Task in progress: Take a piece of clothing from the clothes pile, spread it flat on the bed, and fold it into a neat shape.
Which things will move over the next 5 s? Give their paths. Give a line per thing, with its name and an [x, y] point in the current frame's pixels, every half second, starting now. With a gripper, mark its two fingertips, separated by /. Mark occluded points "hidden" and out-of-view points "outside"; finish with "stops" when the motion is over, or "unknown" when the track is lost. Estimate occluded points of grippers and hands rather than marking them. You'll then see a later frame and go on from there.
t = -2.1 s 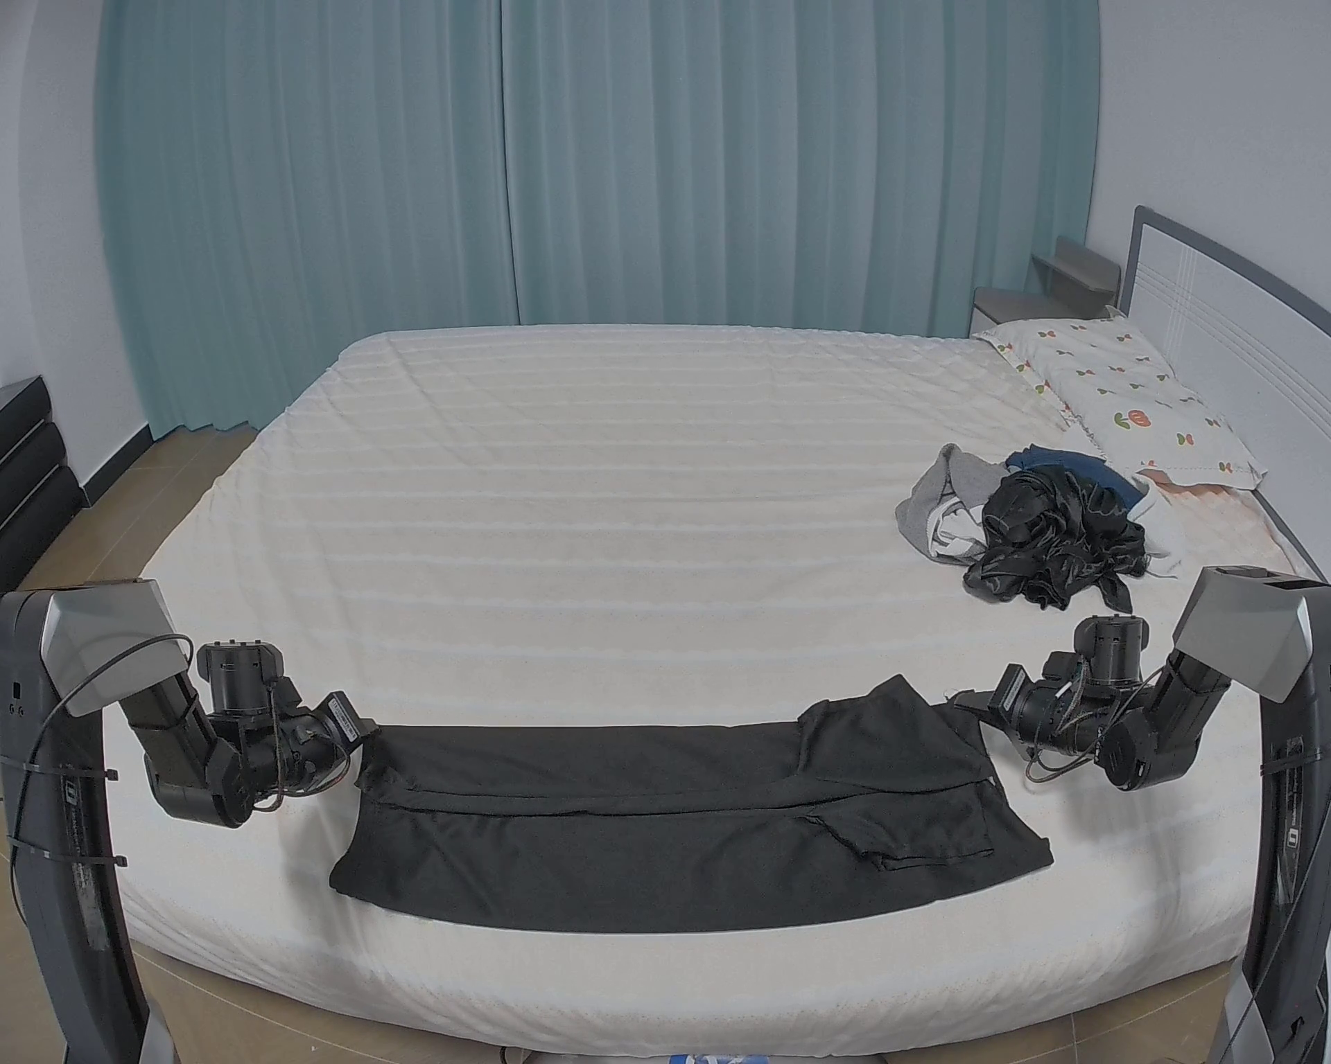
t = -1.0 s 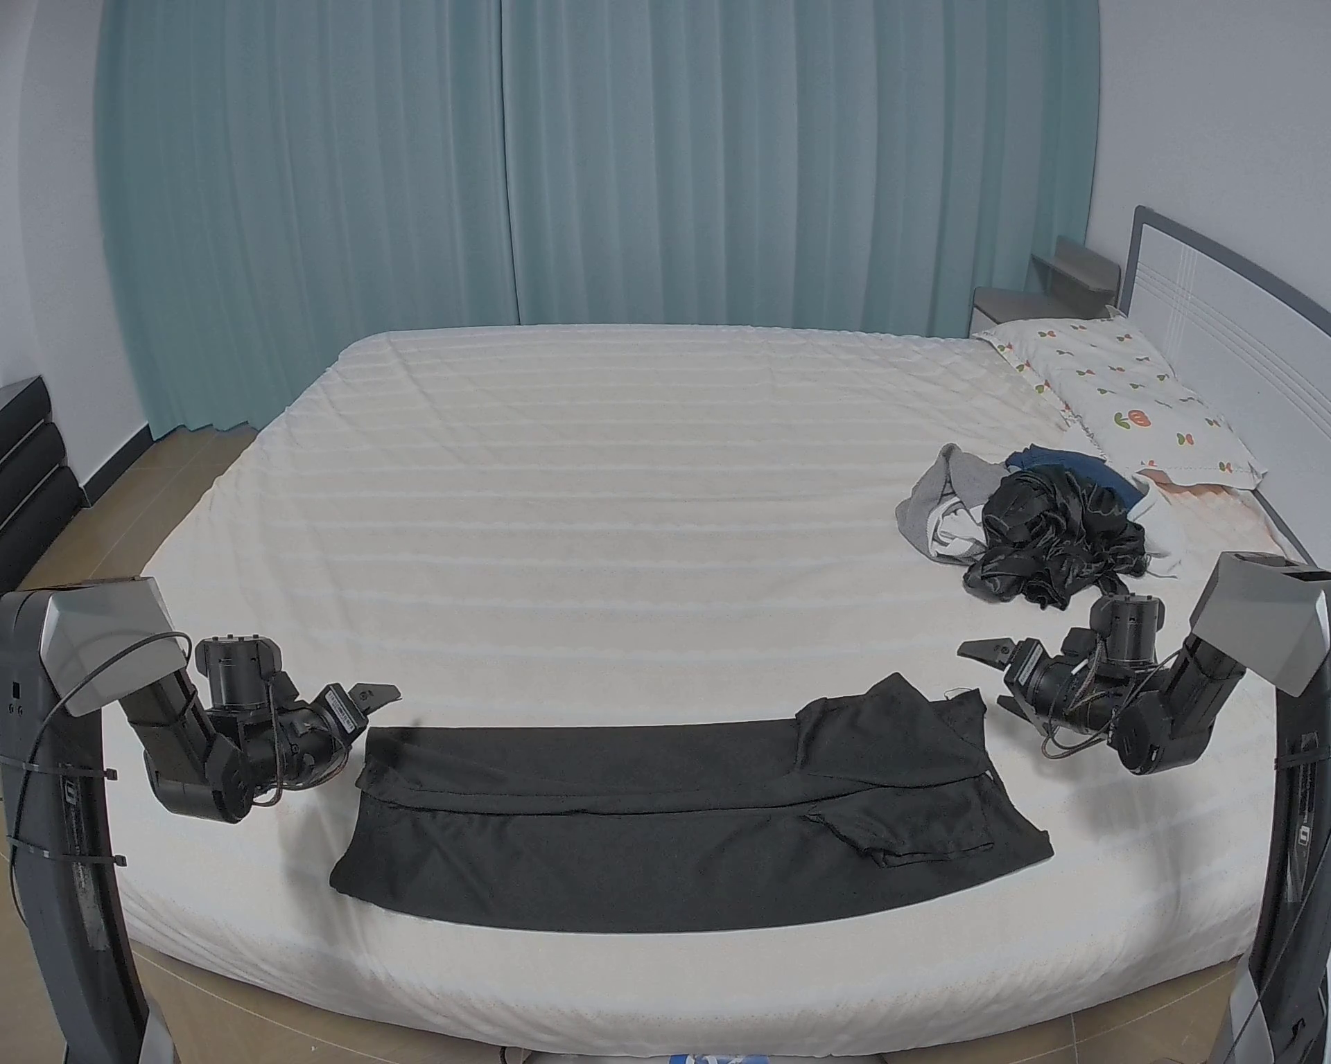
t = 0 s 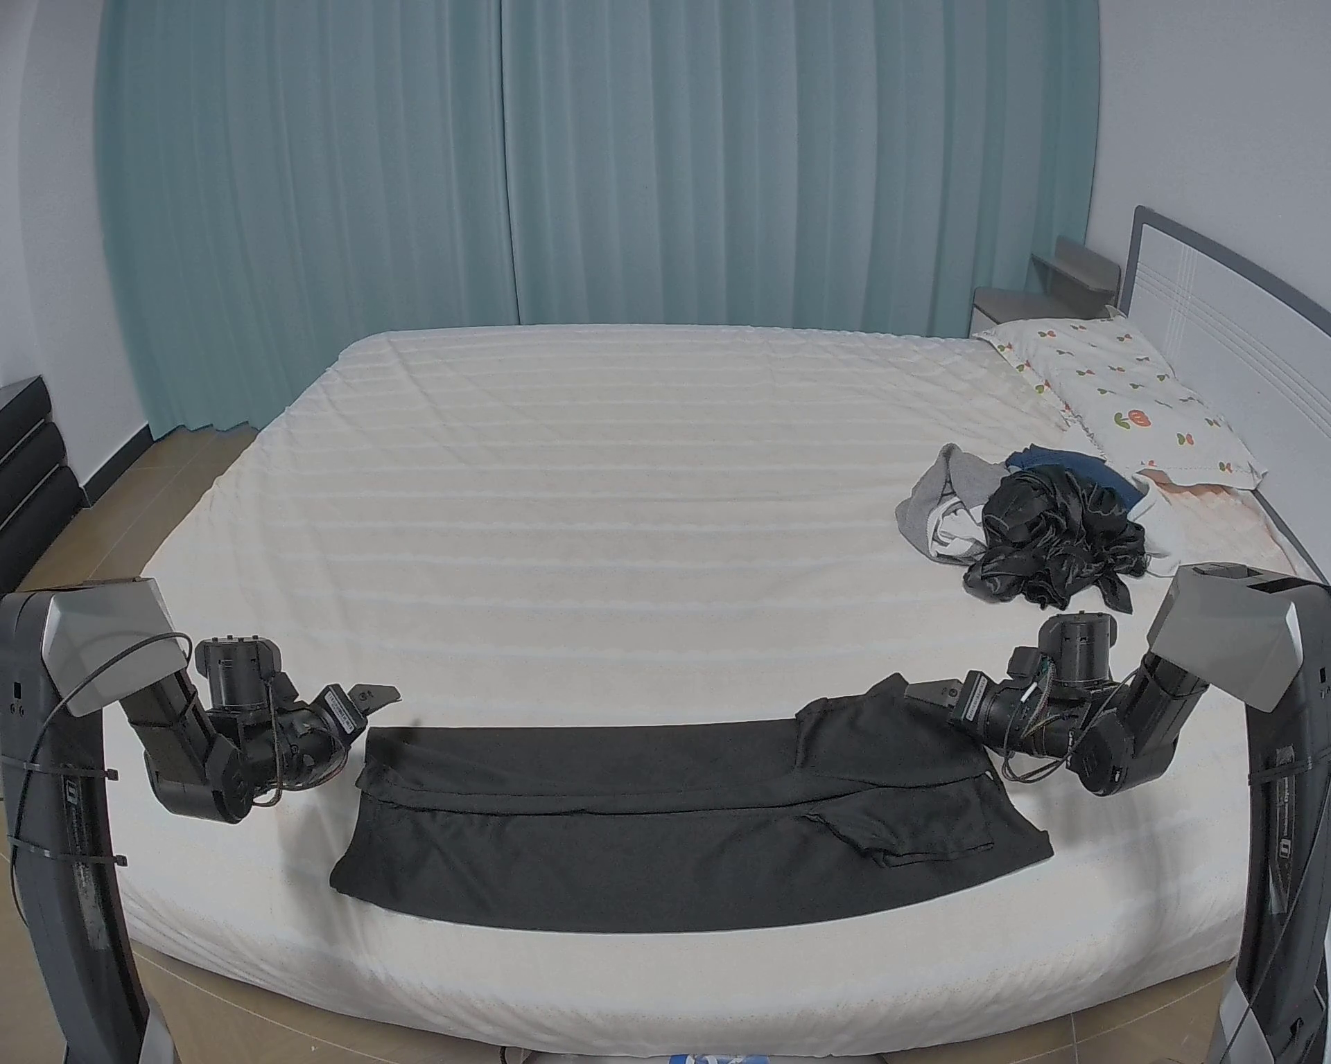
robot's right gripper: [917, 689]/[948, 710] [954, 709]/[957, 711] [968, 727]/[970, 729] [972, 726]/[975, 727] [976, 751]/[979, 752] [972, 754]/[978, 756] [939, 699]/[988, 724] [921, 702]/[970, 728] [944, 701]/[946, 703] [928, 689]/[976, 717] [954, 669]/[998, 705]

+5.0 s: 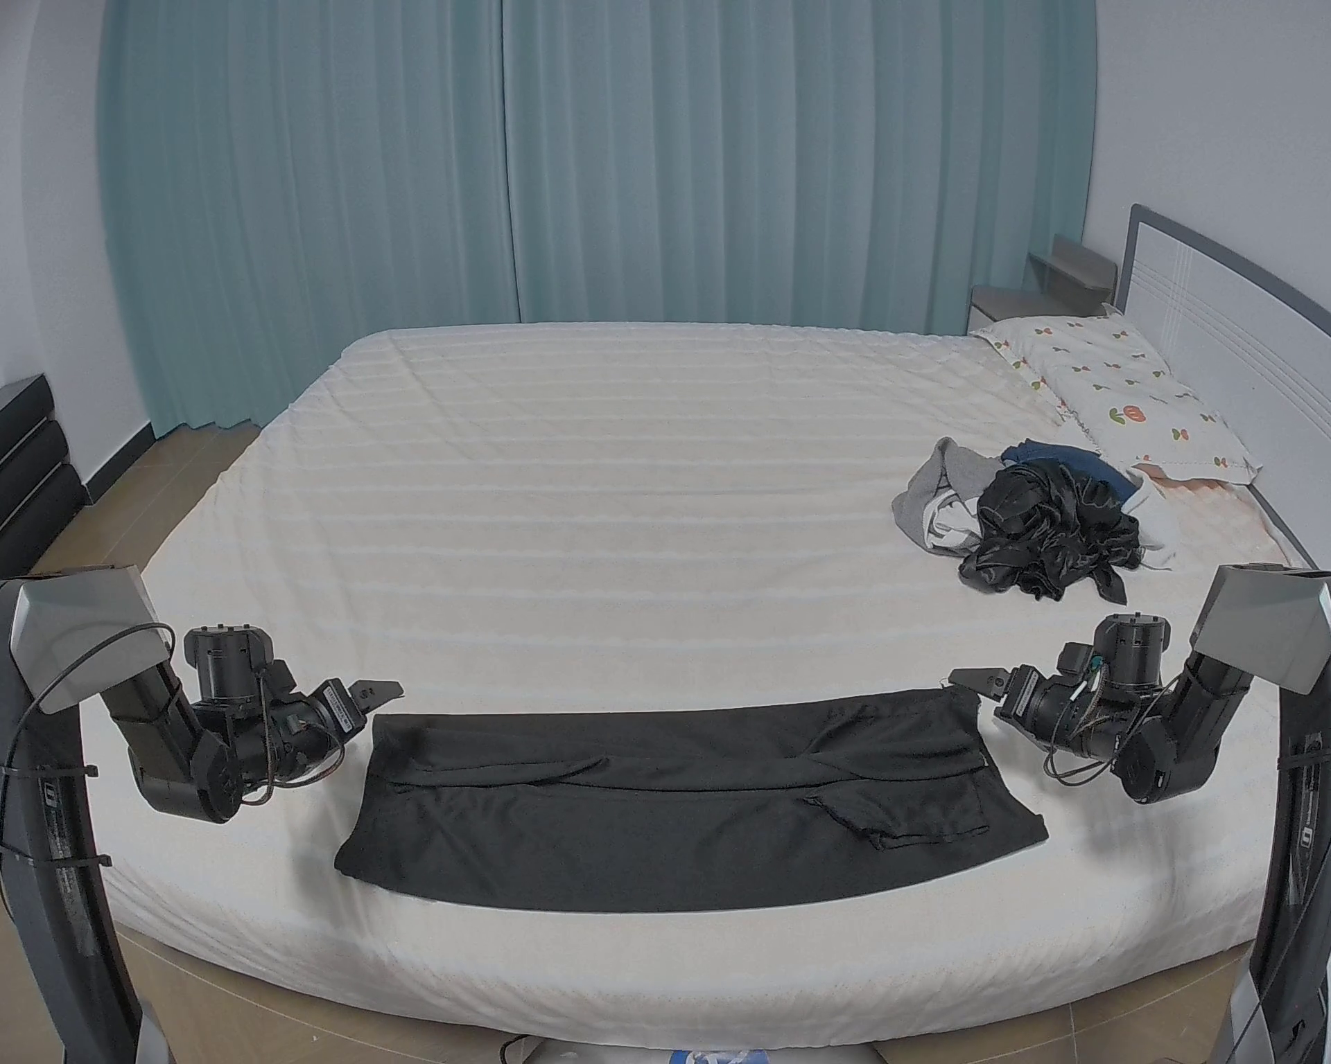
robot's left gripper: [346, 731]/[401, 691] [356, 735]/[419, 708] [362, 735]/[366, 734] [359, 727]/[363, 726] [352, 732]/[423, 701] [382, 746]/[403, 740] [375, 745]/[380, 744] [334, 746]/[407, 726] [365, 738]/[431, 712] [371, 754]/[439, 737] [373, 761]/[442, 749]

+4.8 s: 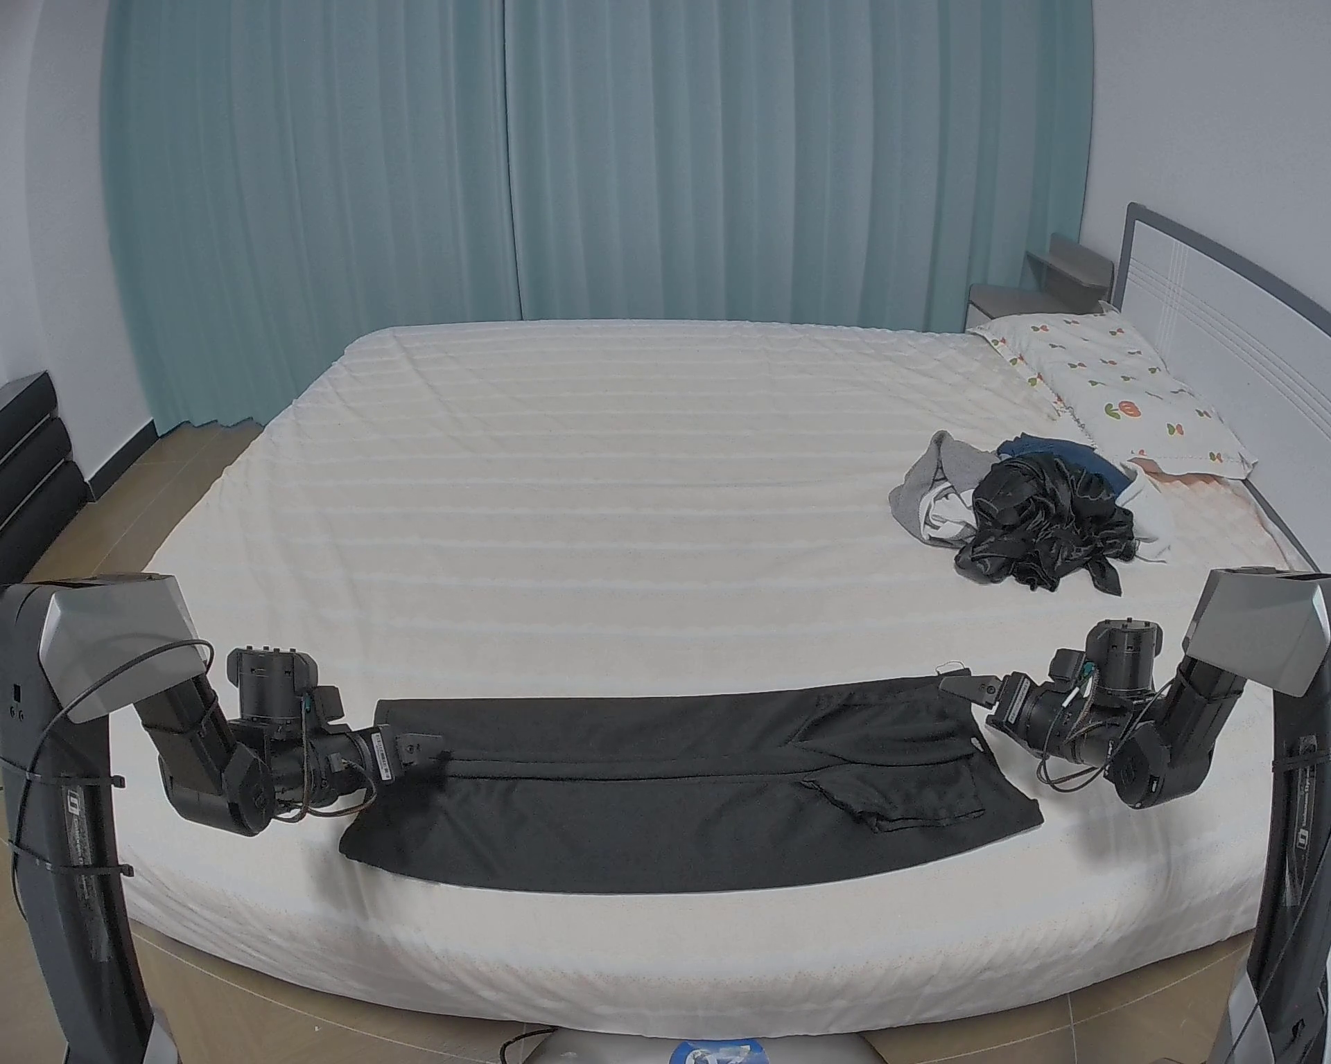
black shirt: [688, 786] [687, 786] [684, 785] [676, 784] [674, 783] [675, 785] [676, 782] [675, 775] [674, 767] [674, 755] [675, 754]
robot's left gripper: [371, 756]/[440, 742] [397, 749]/[415, 746] [390, 741]/[395, 740] [362, 728]/[367, 727] [354, 726]/[363, 724] [349, 739]/[415, 721] [377, 737]/[381, 736] [360, 721]/[364, 720] [363, 711]/[367, 709] [389, 693]/[394, 692] [404, 686]/[409, 685]

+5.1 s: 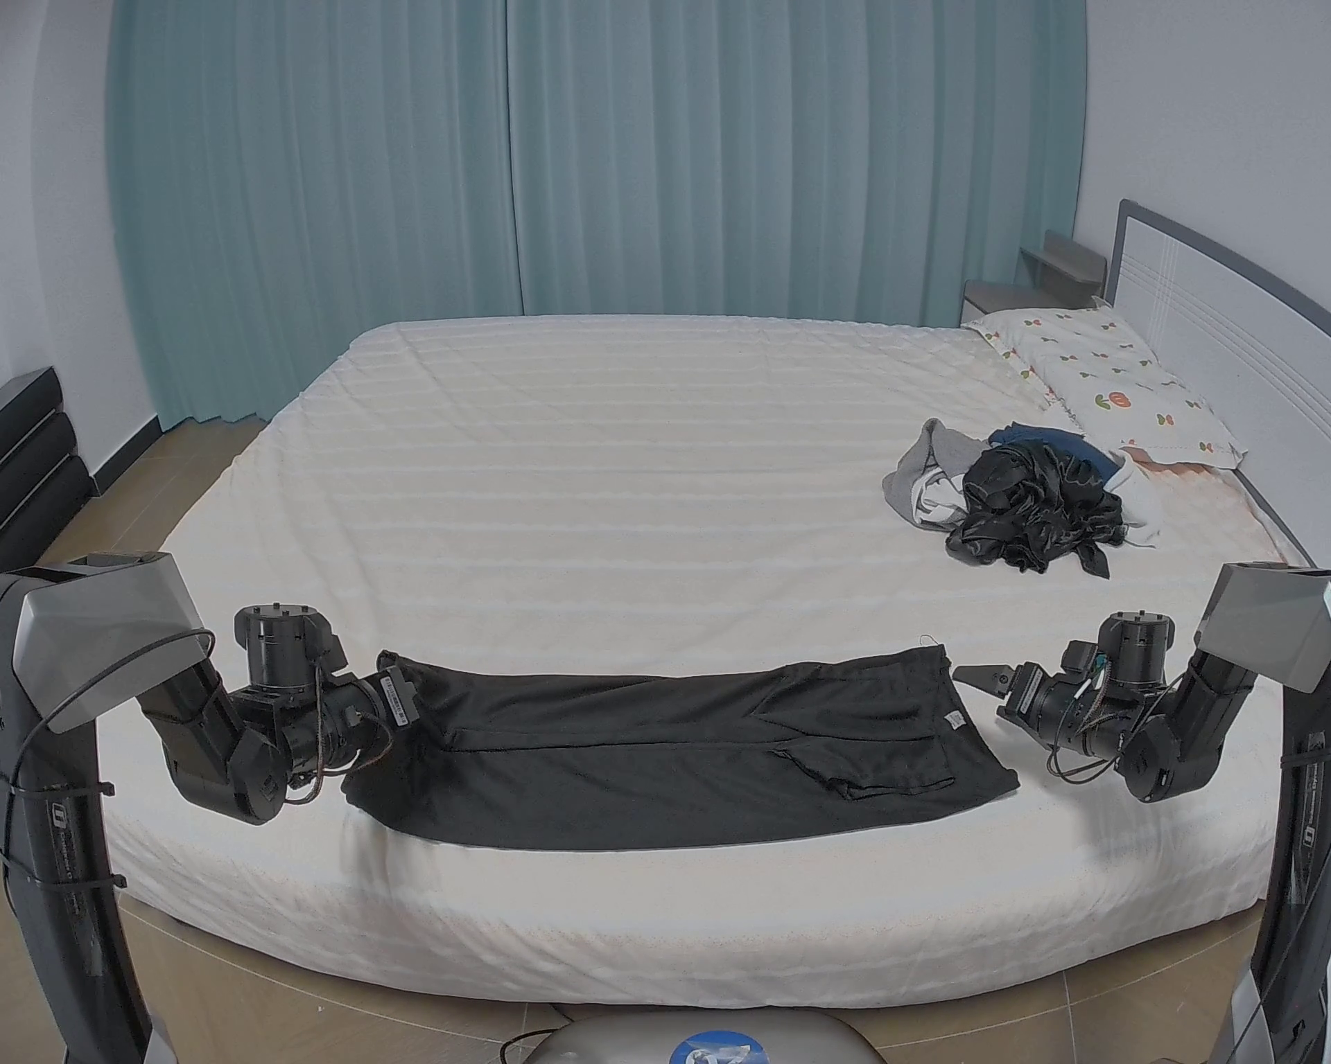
black shirt: [676, 754] [675, 755] [636, 756] [596, 757] [558, 759] [520, 761] [522, 759] [524, 757] [526, 738] [551, 735] [620, 737]
robot's left gripper: [410, 694]/[414, 692] [436, 690]/[441, 688] [487, 698]/[492, 696] [559, 677]/[565, 675] [611, 658]/[616, 656] [593, 693]/[665, 652] [534, 723]/[613, 664] [464, 752]/[521, 679] [422, 758]/[472, 682] [395, 727]/[432, 644] [396, 729]/[431, 647]
robot's right gripper: [960, 666]/[1002, 703] [963, 658]/[1004, 697] [963, 658]/[1004, 697] [963, 658]/[1004, 697] [962, 658]/[1003, 697] [960, 659]/[1002, 698] [959, 665]/[1001, 703] [953, 669]/[995, 707] [936, 674]/[982, 710] [914, 672]/[968, 706] [892, 674]/[952, 707]

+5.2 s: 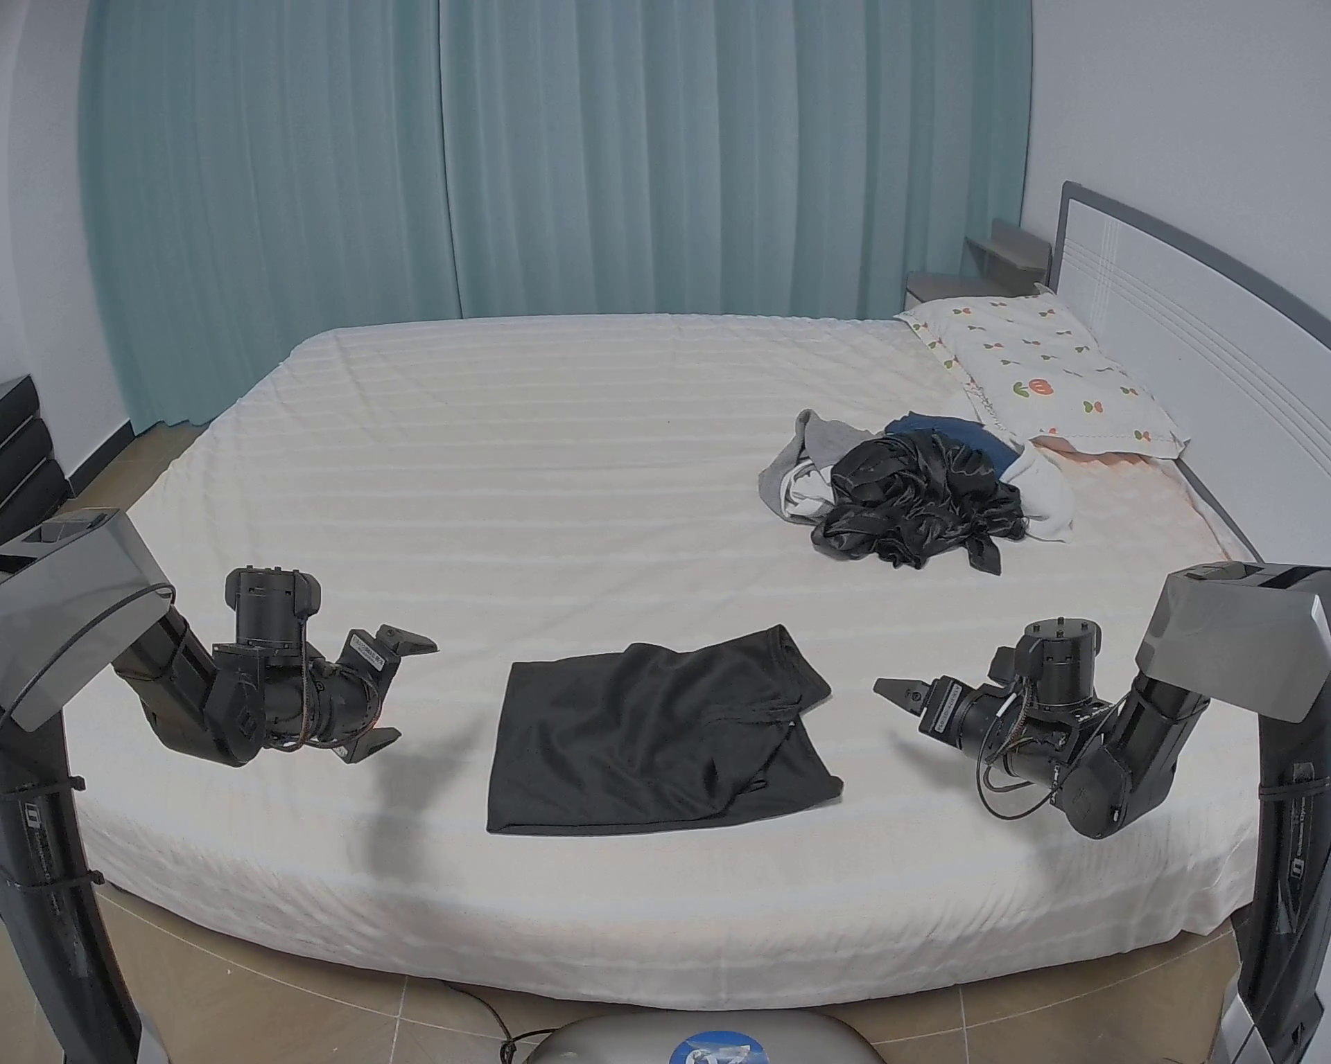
black shirt: [655, 738] [716, 742] [776, 746] [801, 748] [801, 748] [801, 748] [802, 754] [805, 764] [806, 771] stops
robot's right gripper: [879, 677]/[941, 708] [850, 673]/[920, 697] [840, 694]/[917, 701] [890, 713]/[895, 713] [936, 722]/[942, 722] [959, 742]/[965, 742] [946, 721]/[1021, 716] [924, 654]/[986, 682] [894, 653]/[950, 685] [934, 670]/[937, 672] [947, 665]/[949, 668]

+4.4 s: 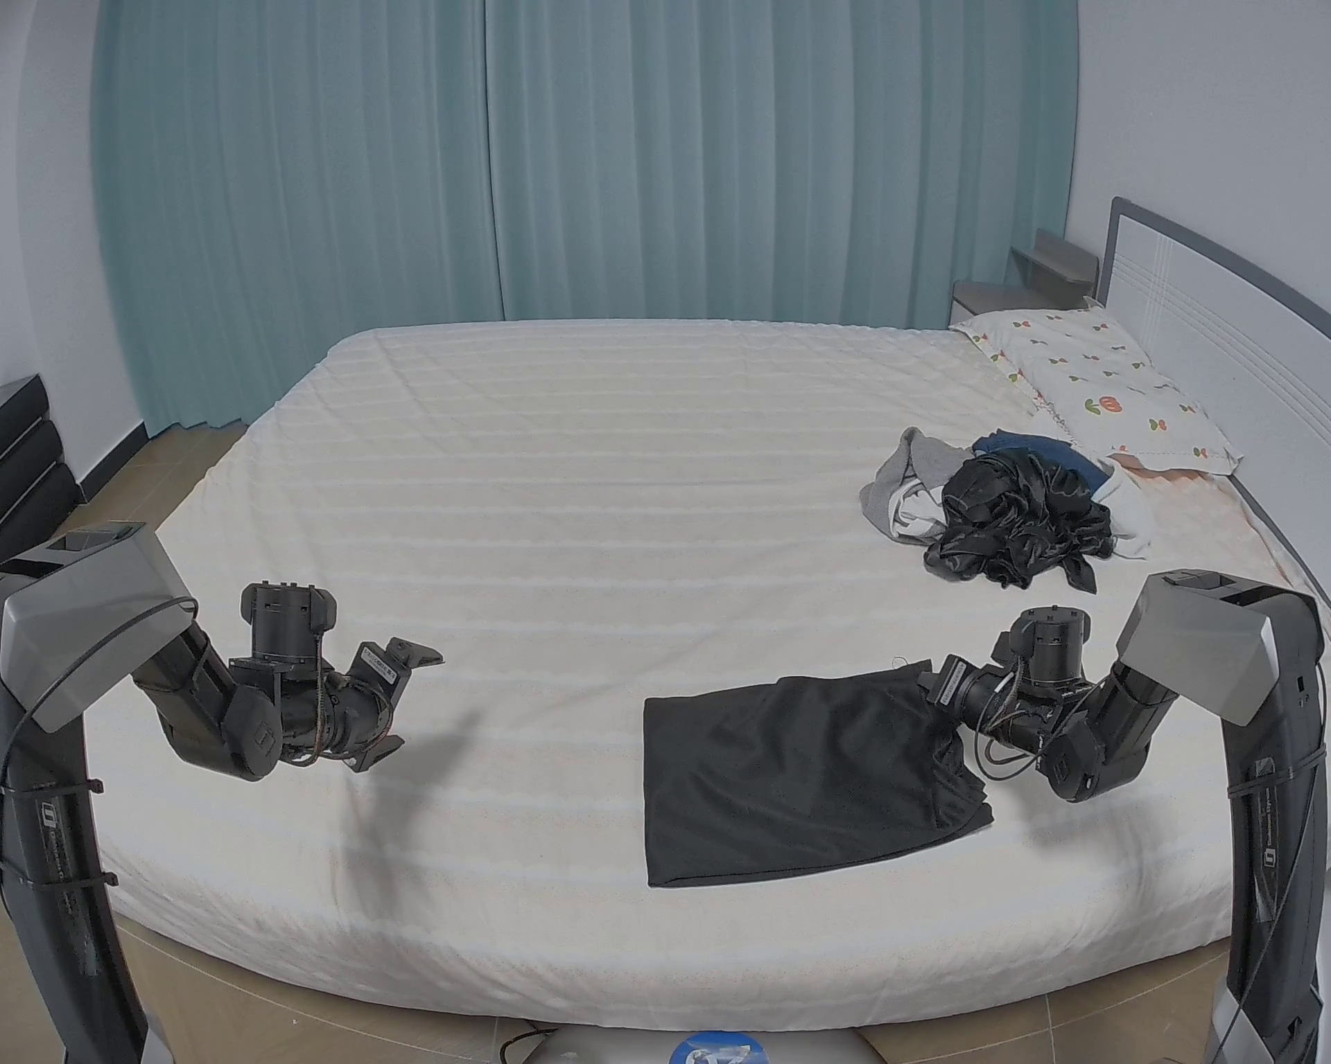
black shirt: [807, 777] [807, 776] [807, 775] [807, 775] [807, 775] [809, 775] [812, 783] [815, 790] [819, 802] stops
robot's right gripper: [928, 671]/[931, 673] [944, 666]/[947, 668] [930, 654]/[977, 687] [925, 726]/[988, 735] [959, 768]/[969, 767] [988, 783]/[992, 783] [978, 802]/[1015, 792] [955, 721]/[1013, 743] [929, 676]/[970, 712] [950, 691]/[953, 693] [956, 690]/[959, 692]

